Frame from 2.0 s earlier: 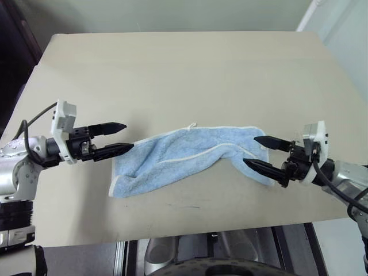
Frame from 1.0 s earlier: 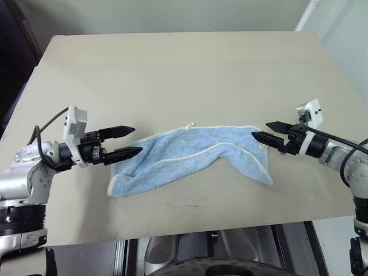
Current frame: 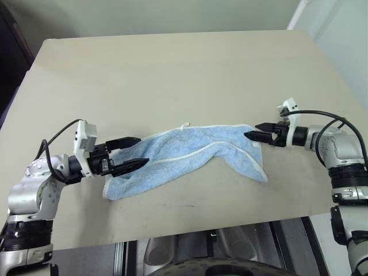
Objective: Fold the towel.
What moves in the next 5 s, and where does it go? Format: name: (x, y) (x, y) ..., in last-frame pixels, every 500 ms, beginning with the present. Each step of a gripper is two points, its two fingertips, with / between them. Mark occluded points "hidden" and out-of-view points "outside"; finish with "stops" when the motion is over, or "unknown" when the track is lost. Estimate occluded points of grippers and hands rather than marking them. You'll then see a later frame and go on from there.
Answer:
light blue towel: (184, 154) (184, 154) (184, 154) (195, 148) (207, 139) (219, 119) (223, 114) (221, 122) (217, 120) (203, 86) (189, 53)
left gripper: (141, 139)/(149, 159) (141, 138)/(150, 159) (143, 137)/(152, 158) (141, 126)/(153, 145) (133, 119)/(148, 135) (128, 128)/(142, 141) (129, 140)/(139, 150) (133, 148)/(138, 153) (131, 139)/(132, 141) (106, 75)/(107, 77) (81, 10)/(82, 13)
right gripper: (255, 126)/(244, 134) (251, 126)/(239, 135) (250, 130)/(245, 133) (265, 107)/(259, 110) (279, 83)/(272, 87) (292, 51)/(283, 55) (295, 39)/(285, 44) (295, 39)/(284, 45) (294, 39)/(284, 44) (293, 37)/(286, 40) (292, 35)/(287, 37)

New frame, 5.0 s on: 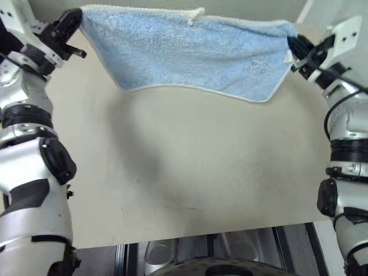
light blue towel: (189, 53) (182, 105) (169, 138) (177, 153) (187, 148) (191, 147) (191, 149) stops
left gripper: (81, 10)/(82, 13) (83, 83)/(84, 85) (73, 129)/(73, 131) (81, 139)/(81, 140) (103, 121)/(104, 122) (113, 117)/(114, 118) (115, 114)/(118, 117) (108, 108)/(124, 122) (122, 83)/(138, 99) (158, 113)/(164, 133) (174, 137)/(175, 163)
right gripper: (292, 35)/(287, 37) (277, 93)/(271, 94) (268, 150)/(263, 153) (272, 181)/(267, 184) (282, 162)/(276, 163) (275, 149)/(271, 151) (272, 151)/(267, 153) (275, 143)/(259, 158) (285, 135)/(274, 139) (252, 187)/(247, 182) (262, 178)/(259, 165)

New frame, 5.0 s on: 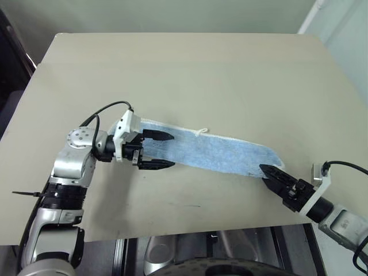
light blue towel: (193, 150) (195, 150) (196, 151) (196, 151) (205, 153) (216, 155) (214, 155) (198, 153) (193, 154) stops
left gripper: (174, 137)/(175, 163) (176, 139)/(177, 164) (175, 139)/(176, 164) (174, 140)/(175, 165) (174, 139)/(175, 165) (175, 137)/(176, 163) (176, 135)/(177, 162) (177, 135)/(179, 161) (177, 132)/(179, 157) (179, 125)/(181, 150) (184, 115)/(186, 140)
right gripper: (262, 178)/(259, 165) (260, 185)/(258, 173) (269, 185)/(269, 171) (274, 183)/(272, 169) (285, 182)/(283, 173) (300, 179)/(297, 174) (291, 161)/(288, 158) (248, 157)/(246, 155) (224, 165)/(221, 162) (228, 158)/(224, 154) (239, 143)/(235, 139)

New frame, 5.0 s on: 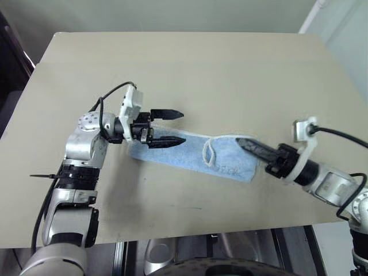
left gripper: (184, 115)/(186, 140) (214, 126)/(214, 153) (226, 135)/(228, 160) (227, 136)/(228, 146) (219, 159)/(220, 163) (208, 152)/(209, 158) (185, 113)/(190, 130) (124, 131)/(135, 136) (124, 147)/(121, 150) (131, 144)/(122, 153) (132, 147)/(123, 156)
right gripper: (239, 143)/(235, 139) (241, 137)/(237, 136) (238, 133)/(235, 133) (243, 131)/(241, 132) (235, 142)/(233, 142) (233, 143)/(230, 144) (234, 137)/(231, 139) (225, 134)/(218, 147) (224, 125)/(212, 145) (227, 129)/(213, 147) (227, 129)/(212, 146)

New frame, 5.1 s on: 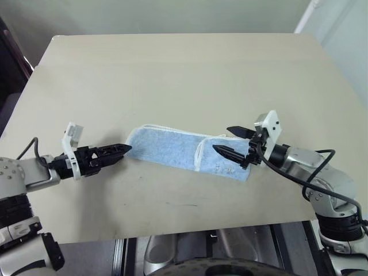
light blue towel: (189, 152) (189, 152) (187, 151) (189, 150) (207, 150) (214, 153) stops
left gripper: (132, 147)/(124, 156) (136, 147)/(131, 153) (137, 148)/(135, 151) (144, 131)/(143, 133) (195, 141)/(194, 143) (223, 161)/(222, 162) (231, 163)/(229, 161) (228, 156)/(224, 148) (203, 116)/(208, 127) (211, 136)/(211, 137) (213, 144)/(213, 147)
right gripper: (227, 128)/(212, 145) (228, 128)/(213, 144) (230, 127)/(214, 143) (229, 128)/(215, 145) (245, 126)/(229, 142) (274, 117)/(254, 131) (273, 119)/(253, 133) (267, 119)/(249, 132) (242, 124)/(233, 132) (223, 134)/(221, 135) (226, 148)/(223, 150)

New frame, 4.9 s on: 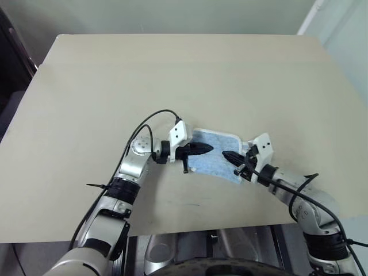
light blue towel: (216, 155) (216, 154) (216, 154) (216, 154) (215, 153) (215, 152) (221, 146) (286, 116) (319, 117) (318, 122) (318, 124)
left gripper: (213, 147)/(213, 149) (210, 133)/(212, 139) (208, 130)/(211, 145) (206, 126)/(211, 151) (203, 128)/(209, 152) (201, 129)/(208, 154) (201, 132)/(206, 155) (206, 109)/(216, 129) (210, 109)/(221, 129) (209, 113)/(220, 133) (207, 114)/(217, 134)
right gripper: (224, 151)/(222, 152) (236, 137)/(228, 142) (239, 149)/(233, 149) (243, 160)/(239, 157) (239, 160)/(235, 157) (236, 158)/(233, 155) (240, 150)/(237, 147) (299, 118)/(298, 115) (328, 125)/(329, 121) (325, 131)/(325, 128) (336, 124)/(336, 117)

